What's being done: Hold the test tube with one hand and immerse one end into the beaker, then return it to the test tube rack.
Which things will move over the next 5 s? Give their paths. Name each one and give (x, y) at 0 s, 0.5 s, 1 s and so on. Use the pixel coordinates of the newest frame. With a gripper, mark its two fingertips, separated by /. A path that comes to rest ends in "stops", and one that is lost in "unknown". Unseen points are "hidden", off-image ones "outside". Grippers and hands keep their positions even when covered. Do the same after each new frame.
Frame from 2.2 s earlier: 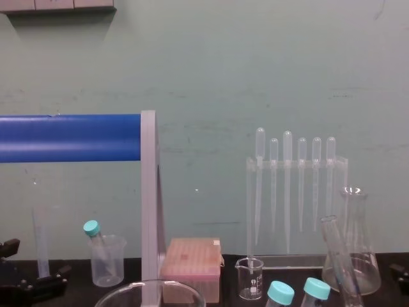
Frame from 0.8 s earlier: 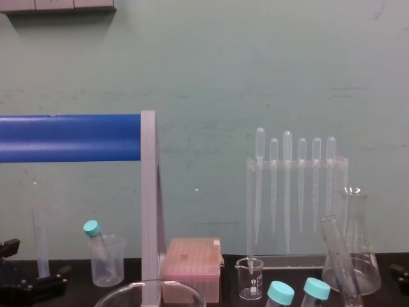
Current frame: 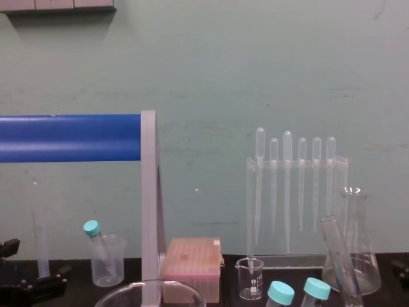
right gripper: (403, 282)/(394, 268) (380, 187)/(404, 179) (352, 169)/(379, 156) (330, 203)/(353, 184) (312, 231)/(337, 211) (305, 242)/(331, 223) (300, 250)/(327, 230) (299, 254)/(326, 234) (301, 253)/(328, 233) (303, 250)/(327, 233) (309, 246)/(321, 235)

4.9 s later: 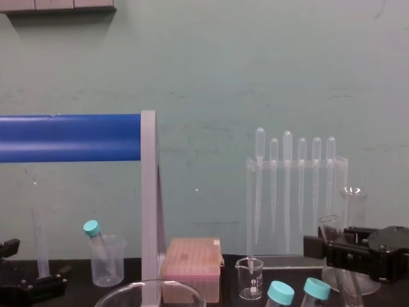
glass test tube: (349, 292) (351, 288) (352, 288) (358, 254) (359, 209) (346, 195) (346, 195) (347, 195) (347, 194) (347, 194) (308, 195)
teal-capped centrifuge tube: (278, 302) (278, 302) (278, 302) (268, 298) (277, 305) stops
teal-capped centrifuge tube: (313, 301) (313, 301) (313, 301) (300, 296) (319, 304) stops
right gripper: (307, 247)/(321, 235) (313, 244)/(321, 237) (314, 243)/(321, 236) (325, 199)/(334, 192) (333, 139)/(343, 137) (322, 132)/(333, 130) (322, 132)/(333, 130) (323, 131)/(334, 129) (323, 131)/(334, 129) (323, 131)/(334, 129) (283, 127)/(293, 126)

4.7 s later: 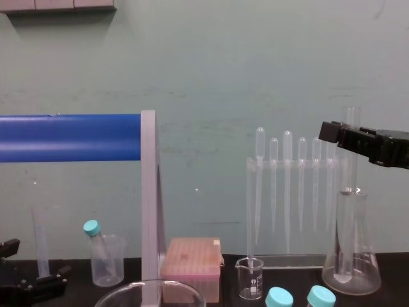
glass test tube: (347, 194) (282, 195) (218, 195) (153, 196) (152, 220) (150, 244) (148, 269) stops
right gripper: (323, 131)/(334, 129) (256, 125)/(266, 124) (189, 119)/(198, 119) (122, 113)/(130, 113) (118, 143)/(127, 142) (115, 174)/(123, 171) (111, 205)/(119, 200) stops

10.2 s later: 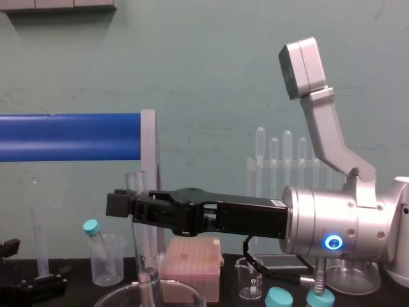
glass test tube: (148, 268) (144, 247) (153, 208) (222, 124) (318, 140) (376, 182) (380, 219) (366, 240) (361, 255) (358, 273) (358, 281)
right gripper: (111, 205)/(118, 199) (110, 181)/(118, 177) (125, 139)/(132, 137) (205, 49)/(213, 54) (297, 63)/(307, 67) (350, 107)/(360, 107) (350, 149)/(360, 147) (335, 176)/(344, 173) (328, 195)/(337, 191) (325, 221)/(333, 216) (324, 229)/(332, 224)

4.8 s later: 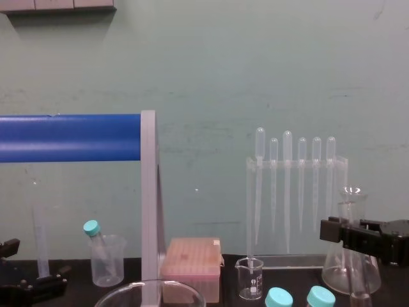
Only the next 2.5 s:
glass test tube: (358, 281) (359, 280) (360, 284) (362, 288) stops
right gripper: (324, 230)/(332, 225) (325, 228)/(332, 223) (320, 230)/(336, 221) (314, 232)/(340, 219) (334, 154)/(365, 145) (378, 185)/(406, 178)

